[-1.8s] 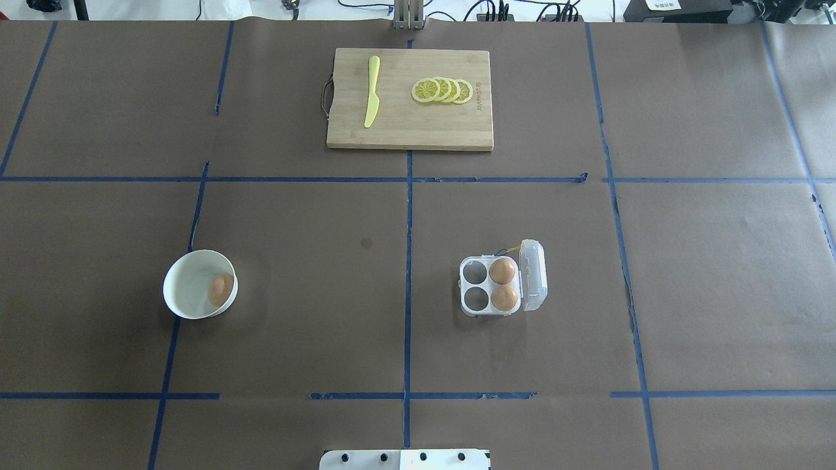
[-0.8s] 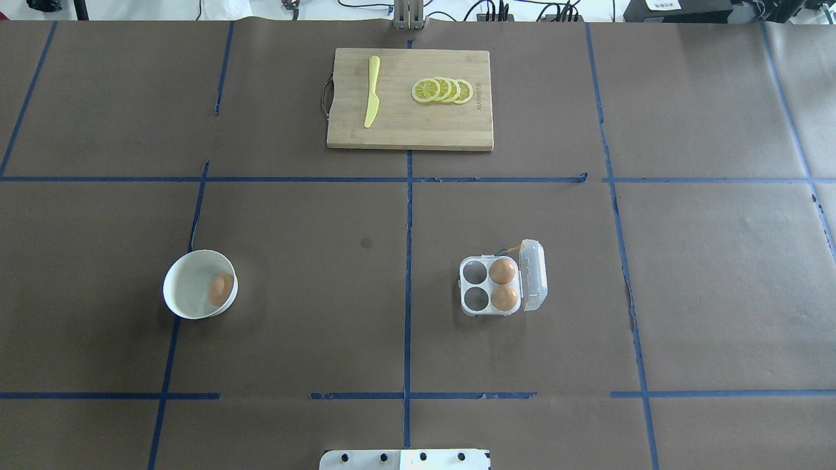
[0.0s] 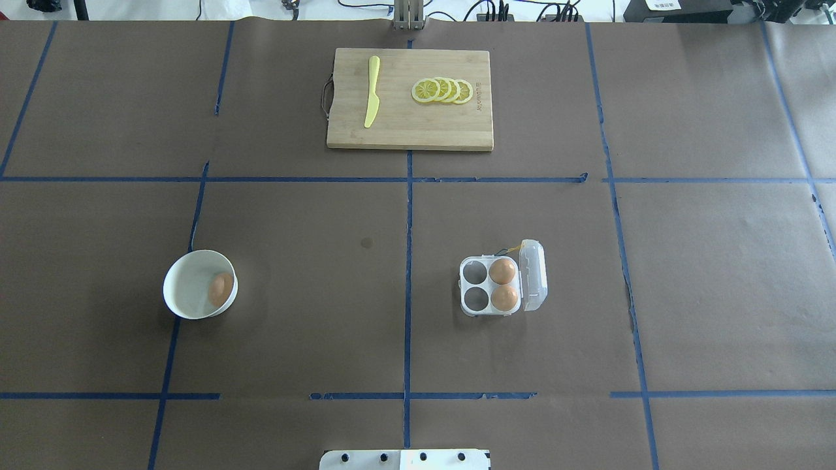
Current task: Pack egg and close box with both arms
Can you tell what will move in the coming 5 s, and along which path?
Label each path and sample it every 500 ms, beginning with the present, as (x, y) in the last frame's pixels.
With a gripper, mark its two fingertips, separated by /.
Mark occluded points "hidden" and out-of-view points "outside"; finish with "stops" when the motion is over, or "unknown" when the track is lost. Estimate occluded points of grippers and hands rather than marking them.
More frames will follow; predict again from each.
robot's left gripper: outside outside/(33, 193) (109, 253)/(148, 251) (174, 279)/(207, 280) (185, 282)/(215, 283) (192, 282)/(221, 283) (197, 285)/(226, 286) (200, 288)/(228, 289) (203, 290)/(230, 292) stops

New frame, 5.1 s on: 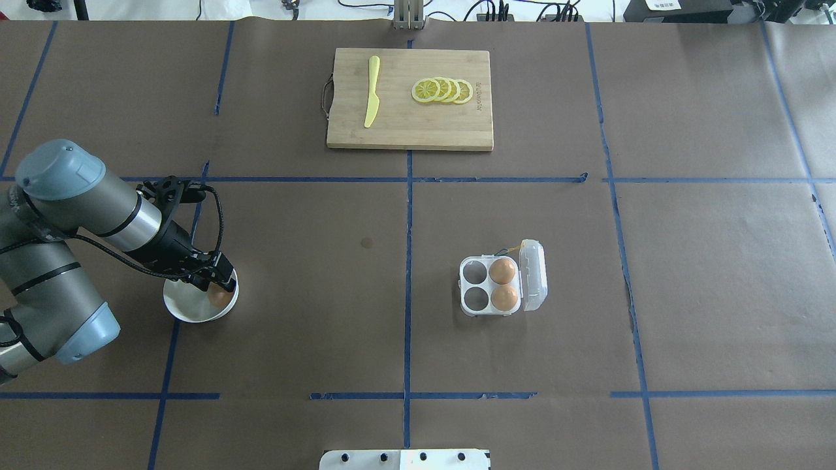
brown egg: (219, 292) (216, 295) (209, 295) (225, 298) (319, 292) (413, 286) (465, 297) (479, 296) (483, 295) (482, 296) (477, 299)
robot's left gripper: (210, 289)/(233, 290) (209, 290)/(229, 291) (200, 290)/(220, 291) (210, 289)/(230, 290) (307, 264)/(329, 265) (399, 280)/(423, 281) (455, 292)/(480, 293) (471, 286)/(496, 287) (474, 286)/(499, 287) (471, 286)/(499, 287) (459, 282)/(507, 284)

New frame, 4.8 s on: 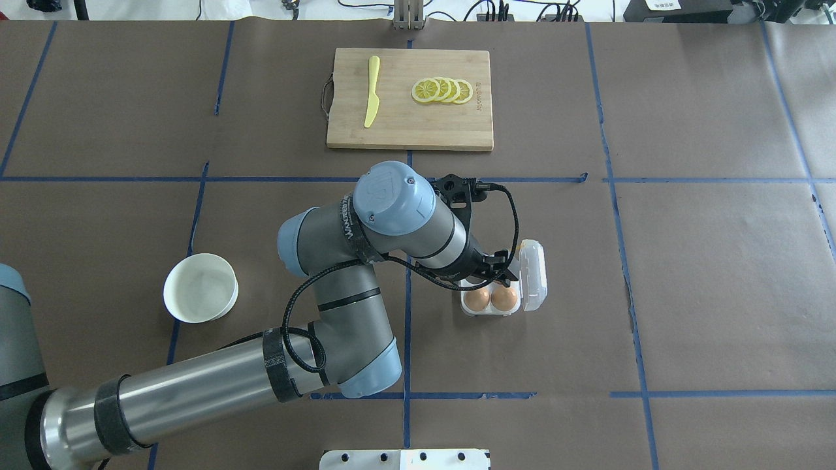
robot's left gripper: (462, 283)/(505, 284) (449, 272)/(497, 274) (378, 242)/(421, 244) (326, 203)/(367, 206) (315, 193)/(356, 196) (290, 182)/(330, 186) (210, 176)/(248, 187) (65, 147)/(102, 171) outside outside outside
robot's right gripper: outside outside (719, 227)/(760, 231) (603, 264)/(644, 274) (488, 266)/(533, 281) (462, 259)/(511, 276) (550, 254)/(599, 270) (698, 216)/(749, 226) outside outside outside

